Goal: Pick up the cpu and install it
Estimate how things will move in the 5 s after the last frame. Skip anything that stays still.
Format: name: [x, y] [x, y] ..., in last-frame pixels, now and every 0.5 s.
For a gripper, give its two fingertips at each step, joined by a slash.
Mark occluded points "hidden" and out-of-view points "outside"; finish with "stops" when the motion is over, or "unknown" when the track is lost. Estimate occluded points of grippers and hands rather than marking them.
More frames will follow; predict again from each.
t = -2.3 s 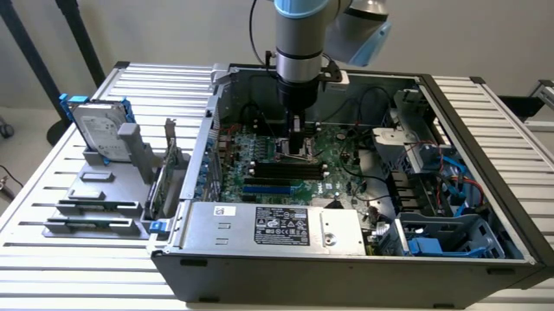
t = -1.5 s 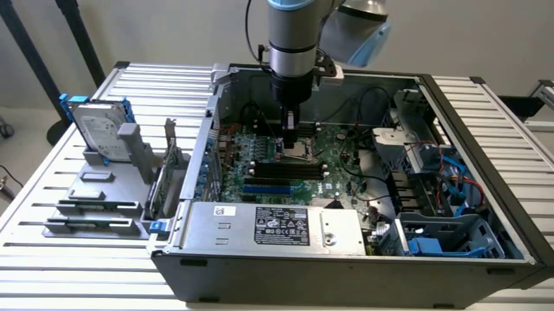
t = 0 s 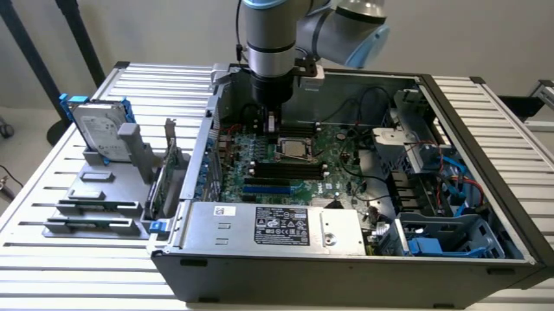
gripper: [273, 142]/[273, 142] [273, 142]/[273, 142] [273, 142]/[273, 142] [273, 142]/[273, 142] [282, 140]/[282, 140] [292, 137]/[292, 137] [303, 134]/[303, 134] [315, 131]/[315, 131] [326, 129]/[326, 129] [336, 128]/[336, 128] [341, 128]/[341, 128]

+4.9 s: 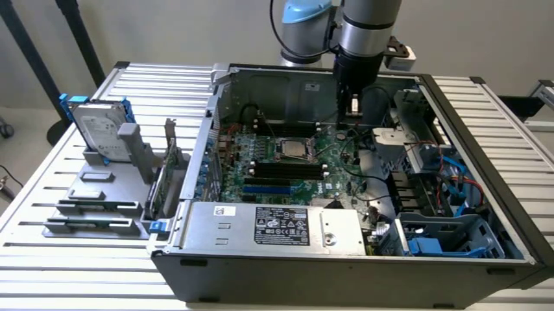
metal CPU socket lever: [324, 149] [324, 149] [324, 149] [324, 149] [323, 149] [322, 148] [321, 147] [318, 146] [315, 145] [313, 144] [310, 144]
gripper: [341, 128]/[341, 128] [342, 130]/[342, 130] [342, 133]/[342, 133] [340, 136]/[340, 136] [336, 136]/[336, 136] [334, 137]/[334, 136] [331, 138]/[331, 137] [326, 138]/[326, 138] [320, 139]/[320, 138] [313, 139]/[313, 139] [307, 139]/[307, 139]

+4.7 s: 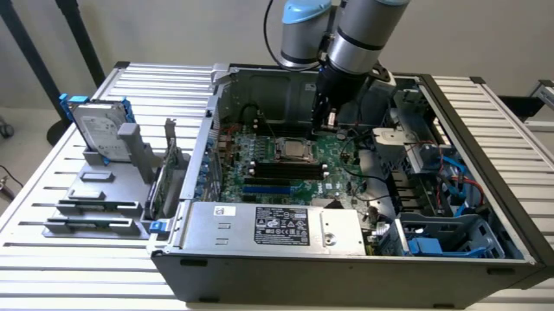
metal CPU socket lever: [312, 144] [309, 145] [305, 145] [302, 145] [300, 146] [299, 147] [297, 148] [296, 149] [295, 149] stops
gripper: [311, 139]/[311, 139] [304, 139]/[304, 138] [298, 138]/[298, 138] [291, 137]/[291, 137] [286, 136]/[286, 136] [281, 136]/[281, 136] [279, 137]/[279, 137] [279, 138]/[279, 138] stops

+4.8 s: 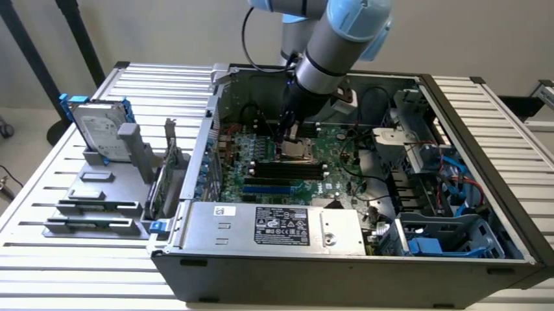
gripper: [278, 141]/[278, 141] [277, 142]/[277, 142] [277, 143]/[277, 143] [277, 144]/[277, 144] [277, 143]/[277, 143] [277, 140]/[277, 140] [275, 138]/[275, 137] [271, 136]/[271, 136] [266, 135]/[267, 135] [262, 132]/[263, 132] [259, 129]/[259, 128]

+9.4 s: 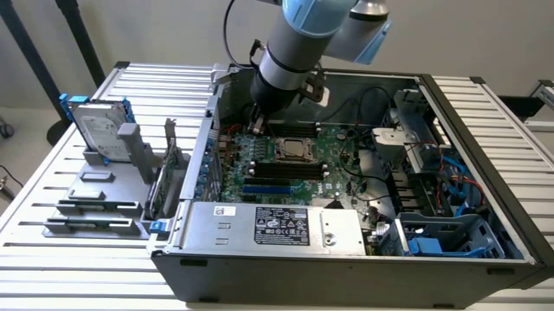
gripper: [253, 131]/[253, 131] [255, 130]/[255, 130] [256, 128]/[256, 128] [256, 128]/[256, 127] [254, 125]/[255, 125] [254, 124]/[254, 124] [254, 122]/[254, 122] stops

